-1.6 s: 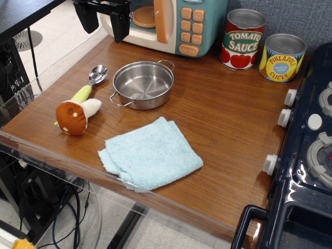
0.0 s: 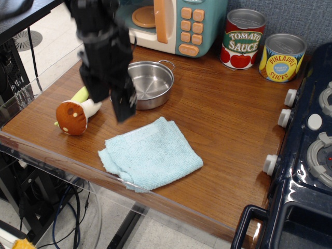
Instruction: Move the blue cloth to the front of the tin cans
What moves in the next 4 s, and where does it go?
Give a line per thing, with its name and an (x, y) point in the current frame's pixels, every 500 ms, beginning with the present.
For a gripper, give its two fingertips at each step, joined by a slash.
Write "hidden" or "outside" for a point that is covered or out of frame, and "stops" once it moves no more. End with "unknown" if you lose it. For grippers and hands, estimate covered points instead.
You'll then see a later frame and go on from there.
light blue cloth: (150, 155) (156, 150) (163, 146) (186, 130) (218, 111) (233, 103) (241, 99) (241, 102) (241, 102)
black robot gripper: (99, 101)/(122, 121) (108, 117)/(131, 138) (118, 133)/(139, 155) (143, 127)/(165, 147) (175, 109)/(199, 127) (192, 102)/(216, 119) (202, 98)/(226, 113) (199, 96)/(224, 112) (187, 71)/(212, 86)

